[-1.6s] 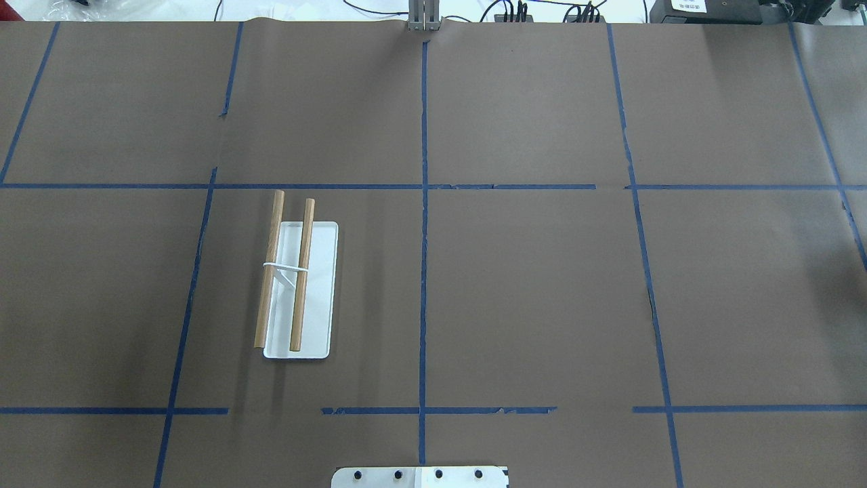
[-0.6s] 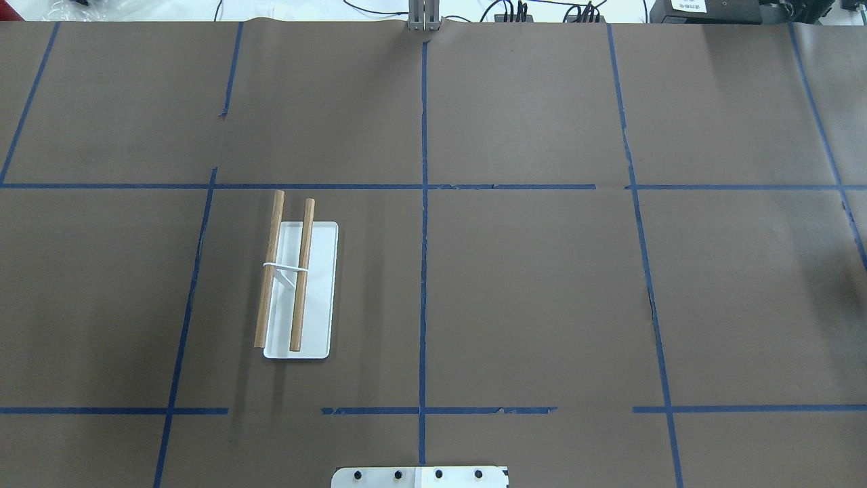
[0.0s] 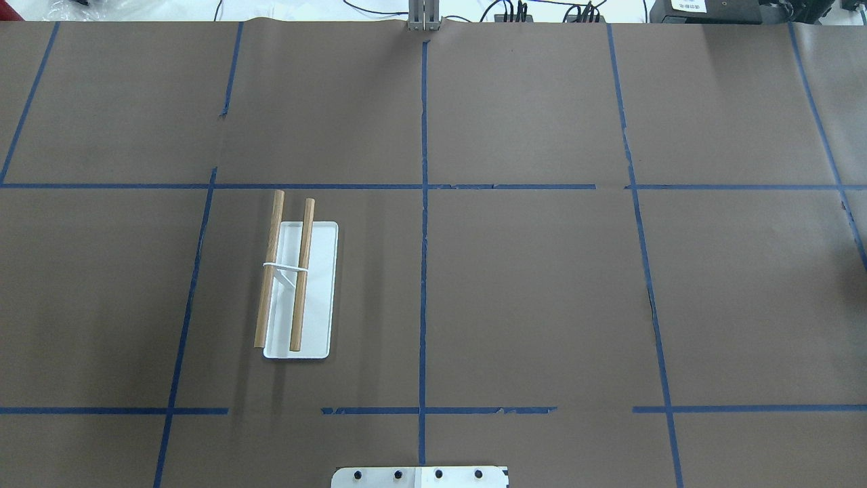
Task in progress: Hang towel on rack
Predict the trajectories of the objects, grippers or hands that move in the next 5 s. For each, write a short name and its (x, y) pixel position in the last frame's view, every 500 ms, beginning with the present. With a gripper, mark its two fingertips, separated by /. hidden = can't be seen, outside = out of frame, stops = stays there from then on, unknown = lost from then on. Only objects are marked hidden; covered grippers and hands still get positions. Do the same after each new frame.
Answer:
purple towel: hidden hidden hidden hidden hidden (849, 88) (719, 32) (566, 41) (463, 76) (407, 121) (392, 143)
robot's left gripper: outside outside outside outside outside outside outside (32, 45)/(77, 22) (181, 73)/(215, 30) (238, 75)/(270, 21) (280, 95)/(311, 37)
robot's right gripper: outside outside outside outside outside outside outside (574, 2)/(580, 7) (467, 56)/(473, 62) (414, 109)/(420, 114) (399, 125)/(406, 129)

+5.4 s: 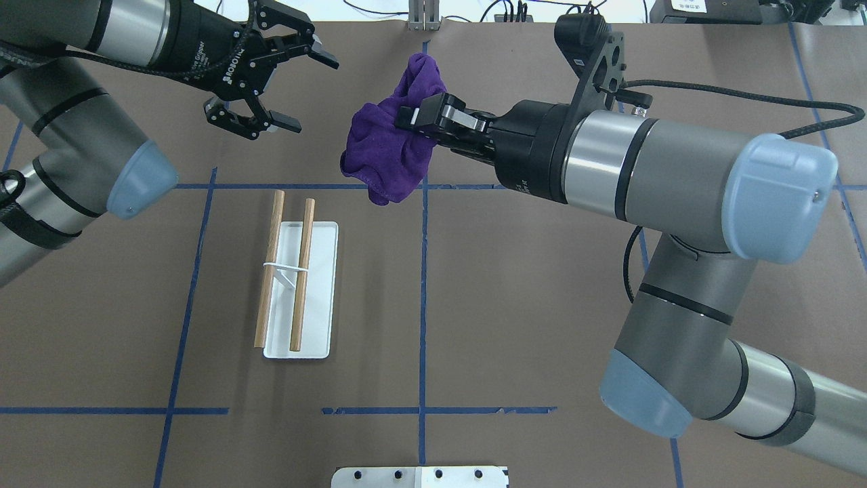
purple towel: (392, 137) (392, 132) (392, 131) (392, 131) (392, 132) (394, 138) (402, 153) (376, 158) (347, 162) (385, 205) (382, 212)
robot's left gripper: (301, 125)/(336, 68) (335, 157)/(374, 100) (352, 171)/(390, 115) (372, 157)/(385, 139) (375, 146)/(376, 144) (371, 145)/(373, 143) (360, 134)/(362, 132) (343, 120)/(345, 118) (340, 122)/(341, 120) (385, 155)/(386, 153) (393, 165)/(395, 164)
robot's right gripper: (400, 119)/(407, 122) (401, 114)/(408, 118) (401, 113)/(408, 117) (402, 112)/(409, 116) (403, 112)/(409, 116) (392, 100)/(423, 122) (409, 96)/(454, 131) (521, 100)/(554, 131) (641, 85)/(674, 109) (698, 92)/(744, 103) (741, 108)/(795, 110)

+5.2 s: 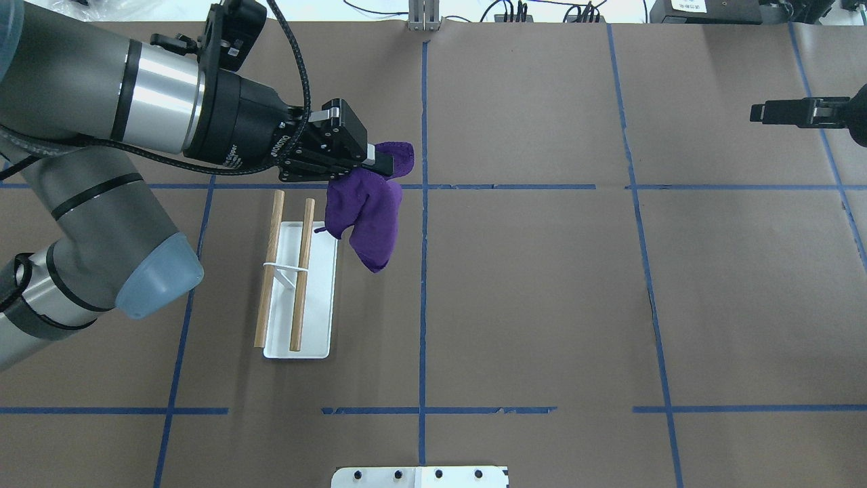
purple towel: (366, 205) (377, 239) (366, 251) (348, 259) (321, 258) (293, 257) (288, 258) (301, 260) stops
robot's left gripper: (391, 167)/(392, 166) (396, 164)/(397, 164) (393, 193)/(395, 193) (309, 204)/(311, 205) (230, 209)/(232, 210) (194, 217)/(195, 218) (186, 221)/(191, 223) (135, 222)/(180, 239) (38, 215)/(91, 236) outside outside
robot's right gripper: (754, 112)/(809, 112) (787, 131)/(844, 128) (833, 149)/outside (854, 172)/outside (852, 181)/outside (851, 182)/outside (850, 181)/outside (852, 186)/outside (857, 195)/outside outside outside

